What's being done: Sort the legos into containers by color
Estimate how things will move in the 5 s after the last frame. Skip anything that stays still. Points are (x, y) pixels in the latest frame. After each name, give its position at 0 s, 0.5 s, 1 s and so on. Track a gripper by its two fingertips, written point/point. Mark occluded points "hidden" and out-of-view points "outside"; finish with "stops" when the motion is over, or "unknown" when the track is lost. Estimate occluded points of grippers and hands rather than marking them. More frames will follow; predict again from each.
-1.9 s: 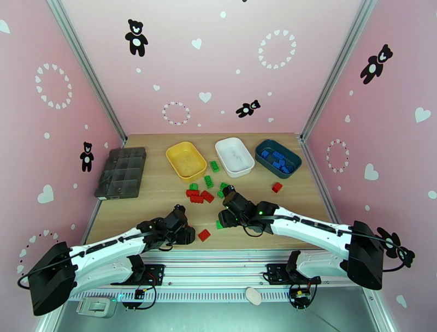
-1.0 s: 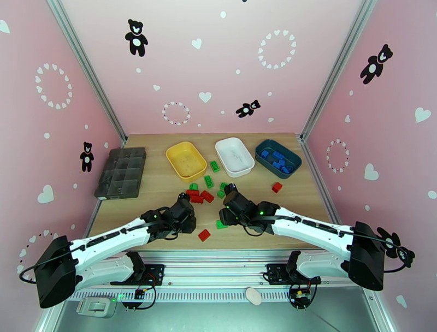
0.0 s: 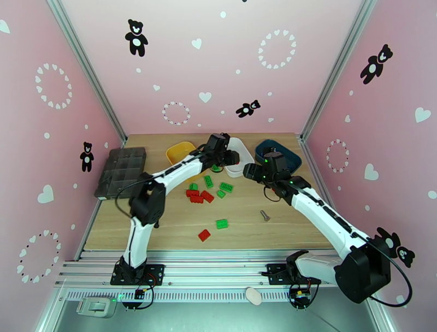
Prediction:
small red lego brick: (204, 235) (204, 235) (204, 235) (204, 235) hidden hidden hidden (242, 167) (238, 168) (233, 169) (233, 169)
left gripper: (237, 154)/(237, 161) (232, 158)/(232, 167) (227, 162)/(227, 173) (212, 210)/(210, 221) (210, 232)/(203, 243) (209, 227)/(203, 235) (223, 193)/(220, 200) (241, 159)/(241, 168) (244, 159)/(243, 170) (240, 182)/(237, 194) (246, 199)/(242, 212)
right gripper: (246, 165)/(244, 176) (241, 175)/(240, 185) (237, 184)/(237, 195) (227, 204)/(228, 217) (232, 204)/(234, 217) (234, 204)/(235, 217) (239, 192)/(238, 205) (252, 179)/(250, 190) (262, 177)/(259, 188) (268, 180)/(265, 191) (272, 180)/(275, 191)

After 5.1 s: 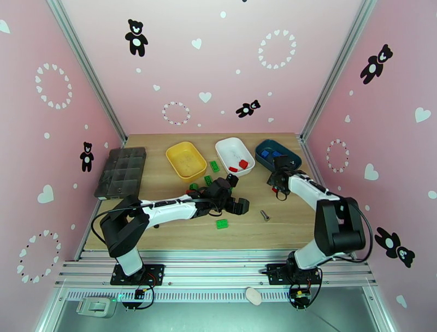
small red lego brick: (277, 187) hidden hidden hidden (238, 165) hidden hidden (236, 163) stops
left gripper: (247, 201)/(244, 213) (247, 201)/(244, 213) (241, 197)/(239, 209) (219, 180)/(220, 191) (205, 183)/(207, 194) (198, 183)/(200, 194) (186, 180)/(189, 190) (175, 177)/(179, 186) (175, 177)/(179, 186) (179, 177)/(183, 186) (190, 172)/(194, 182)
right gripper: (272, 180)/(277, 191) (273, 184)/(279, 190) (269, 181)/(274, 187) (247, 165)/(251, 171) (234, 156)/(240, 163) (225, 159)/(229, 168) (213, 176)/(218, 185) (204, 192)/(210, 201) (204, 193)/(209, 200) (206, 193)/(211, 198) (213, 184)/(218, 190)

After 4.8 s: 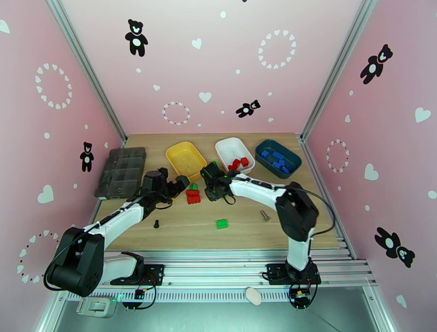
long red lego brick: (194, 199) (194, 199) (194, 199) (194, 199) (194, 199) hidden hidden hidden hidden hidden (237, 164)
left gripper: (184, 176)/(188, 186) (198, 166)/(202, 175) (212, 155)/(216, 165) (206, 158)/(210, 168) (188, 167)/(192, 177) (170, 175)/(174, 184) (167, 176)/(171, 184) (169, 175)/(173, 184) (184, 174)/(188, 183) (204, 166)/(208, 176) (213, 159)/(217, 170)
right gripper: (208, 191)/(213, 197) (220, 174)/(225, 179) (231, 156)/(237, 162) (224, 158)/(229, 167) (205, 171)/(209, 182) (188, 191)/(192, 202) (187, 196)/(191, 204) (190, 197)/(193, 203) (202, 191)/(205, 198) (221, 171)/(224, 177) (229, 155)/(233, 162)

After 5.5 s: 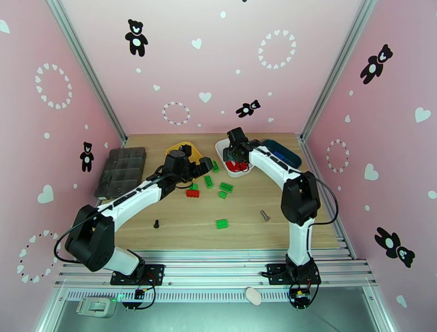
long red lego brick: (193, 193) (193, 193) hidden hidden hidden hidden hidden (236, 164) stops
left gripper: (208, 158)/(212, 168) (188, 167)/(192, 177) (169, 171)/(173, 180) (165, 171)/(169, 180) (177, 172)/(182, 182) (190, 173)/(194, 183) (205, 174)/(209, 184) (216, 174)/(219, 185) (221, 179)/(222, 191) (226, 192)/(225, 204) (229, 208)/(226, 220)
right gripper: (226, 152)/(230, 162) (204, 165)/(208, 176) (184, 190)/(188, 201) (186, 190)/(189, 199) (196, 186)/(200, 194) (207, 183)/(210, 190) (221, 176)/(224, 182) (230, 158)/(234, 165) (231, 156)/(234, 164) (237, 171)/(238, 181) (244, 190)/(244, 202)

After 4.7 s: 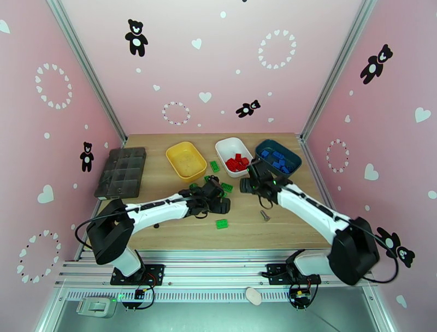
wide green lego brick: (222, 224) (222, 224) hidden hidden hidden hidden hidden hidden (193, 172) stops
left gripper: (229, 199)/(227, 212) (229, 215)/(225, 226) (224, 219)/(221, 228) (220, 219)/(217, 228) (216, 219)/(214, 227) (202, 191)/(201, 199) (196, 174)/(196, 183) (195, 164)/(196, 174) (195, 154)/(197, 165) (192, 163)/(195, 174) (189, 176)/(192, 187)
right gripper: (241, 180)/(242, 191) (246, 197)/(245, 209) (249, 198)/(248, 210) (242, 201)/(242, 213) (236, 204)/(237, 216) (219, 193)/(220, 205) (212, 188)/(213, 199) (211, 185)/(213, 197) (211, 182)/(214, 194) (212, 185)/(216, 195) (214, 188)/(218, 196)

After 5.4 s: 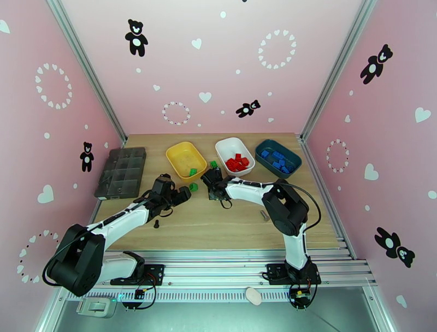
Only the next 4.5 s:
left gripper: (186, 187)/(190, 197) (186, 186)/(190, 197) (184, 176)/(187, 187) (178, 167)/(182, 176) (177, 165)/(181, 174) (186, 174)/(188, 184) (196, 181)/(196, 192) (198, 182)/(196, 192) (197, 184)/(195, 192) (196, 181)/(194, 188)
right gripper: (216, 191)/(220, 197) (216, 191)/(220, 197) (211, 182)/(214, 188) (199, 167)/(202, 174) (192, 161)/(194, 169) (203, 170)/(206, 180) (217, 181)/(220, 192) (222, 185)/(224, 197) stops

